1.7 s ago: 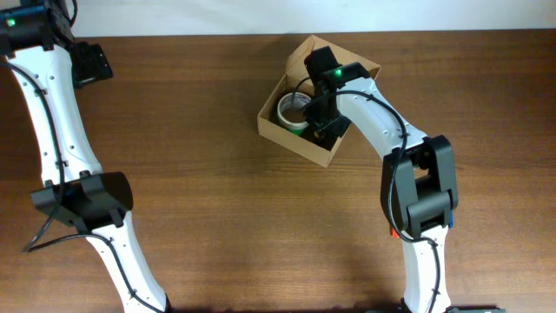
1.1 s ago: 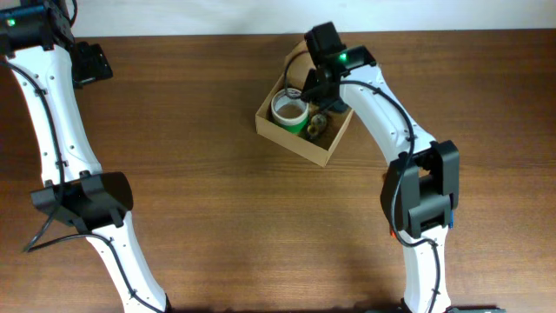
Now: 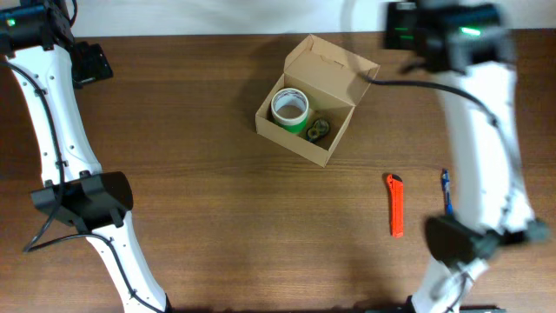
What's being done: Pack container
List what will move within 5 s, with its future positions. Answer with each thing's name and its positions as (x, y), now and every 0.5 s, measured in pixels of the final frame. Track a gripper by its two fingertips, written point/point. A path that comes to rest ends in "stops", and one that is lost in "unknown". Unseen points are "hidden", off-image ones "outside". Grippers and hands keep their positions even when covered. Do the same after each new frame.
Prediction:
orange utility knife: (395, 205) (395, 205) (395, 205) (395, 205) (395, 205) (397, 201) (409, 131) (377, 84) (335, 94) (314, 110) (308, 116)
robot's right gripper: (410, 24)/(439, 25) (440, 164)/(468, 171) (406, 186)/(438, 191) (382, 197)/(408, 196) (388, 195)/(406, 196) (395, 195)/(400, 196) (403, 119)/(409, 119) (379, 58)/(385, 57) (316, 86)/(319, 82) (302, 106)/(304, 103) (296, 105)/(299, 101)

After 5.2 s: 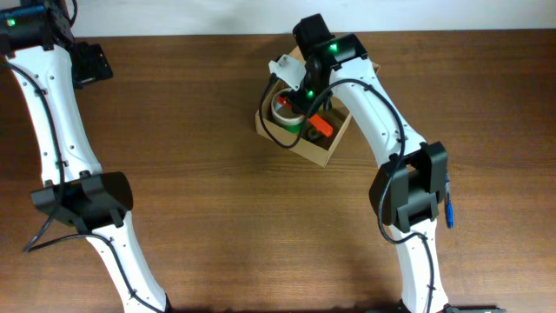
orange utility knife: (306, 116) (301, 128) (296, 133) (292, 137) hidden (291, 141) stops
robot's right gripper: (296, 108)/(298, 105) (289, 121)/(291, 118) (286, 131)/(289, 128) (286, 138)/(290, 131) (287, 143)/(293, 134) (282, 127)/(290, 116) (292, 98)/(304, 84) (457, 95)/(492, 85) (465, 166)/(493, 170) (450, 178)/(476, 179) (443, 186)/(469, 185)

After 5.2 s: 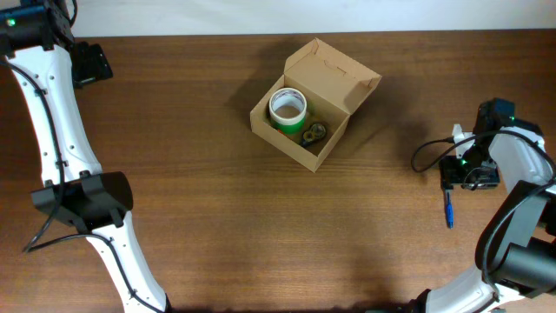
blue pen: (447, 198) (447, 198) (447, 198) (447, 195) (401, 162) (343, 121) (298, 93) (299, 107) (296, 122) (291, 132) (286, 134)
robot's right gripper: (443, 187)/(468, 186) (437, 207)/(454, 208) (444, 202)/(449, 203) (447, 200)/(447, 200) (462, 139)/(463, 140) (376, 80)/(377, 79) (296, 94)/(296, 94) (299, 107)/(299, 106) (298, 126)/(298, 125) (295, 134)/(295, 134) (292, 144)/(295, 142)

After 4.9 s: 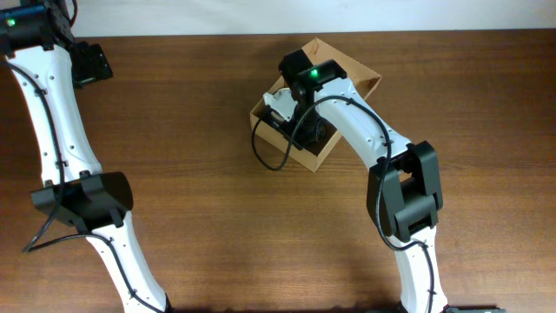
cardboard box with hinged lid: (314, 104) (314, 107) (314, 108) (314, 108) (314, 108) (314, 108) (311, 104) (304, 96) (300, 90) stops
small correction tape dispenser: (313, 134) (312, 136) (312, 136) (312, 136) (312, 136) (312, 136) (312, 131) (312, 122) (312, 116) stops
robot's left gripper: (50, 92)/(99, 77) (50, 92)/(99, 77) (50, 92)/(99, 77) (39, 92)/(90, 79) (77, 84)/(122, 68) (153, 63)/(153, 63) (198, 80)/(198, 80) (198, 80)/(198, 80) (202, 78)/(202, 78) (247, 65)/(247, 65) (256, 78)/(256, 78)
robot's right gripper: (293, 142)/(293, 142) (288, 145)/(297, 136) (281, 92)/(290, 83) (356, 28)/(357, 27) (463, 76)/(463, 76) (398, 114)/(398, 114) (377, 92)/(377, 92) (344, 78)/(344, 78) (341, 77)/(341, 77) (365, 81)/(365, 81) (357, 92)/(357, 92)

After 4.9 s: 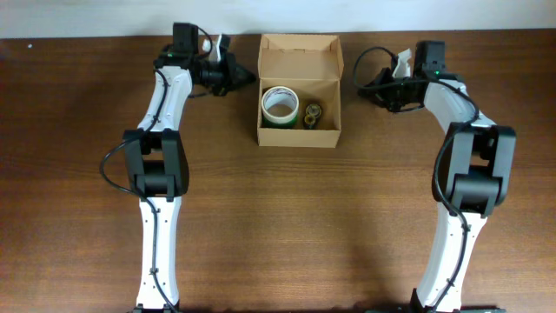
cardboard box with hinged lid: (300, 90) (299, 87) (299, 83) (300, 83) (297, 90) (299, 110) stops
robot's left gripper: (255, 75)/(255, 75) (262, 70)/(262, 70) (268, 58)/(268, 58) (270, 45)/(270, 45) (271, 40)/(271, 40) (276, 40)/(276, 40) (281, 41)/(281, 41) (282, 25)/(282, 25) outside outside outside
robot's right gripper: (359, 91)/(359, 91) (343, 79)/(343, 79) (337, 70)/(337, 70) (336, 65)/(336, 65) (334, 46)/(334, 46) (317, 48)/(317, 48) (311, 50)/(311, 50) (304, 24)/(304, 24) outside outside outside

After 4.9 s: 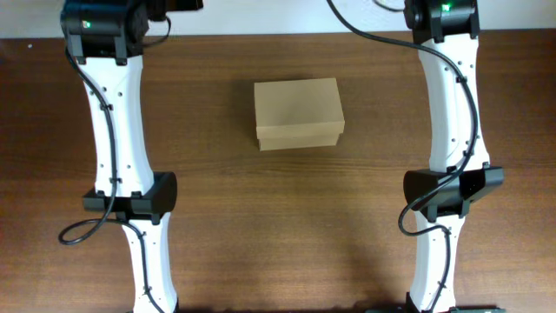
robot's left gripper: outside (217, 41)/(218, 41) (255, 99)/(255, 99) (258, 120)/(258, 120) (258, 119)/(258, 119) (212, 63)/(214, 63) (100, 55)/(116, 54) (74, 59)/(126, 54) stops
robot's right gripper: outside (336, 51)/(336, 51) (343, 91)/(343, 91) (330, 121)/(330, 121) (328, 118)/(328, 118) (370, 57)/(370, 57) (457, 55)/(457, 55) (435, 53)/(482, 61) (435, 53)/(482, 61) (431, 52)/(478, 61) (425, 29)/(472, 40)

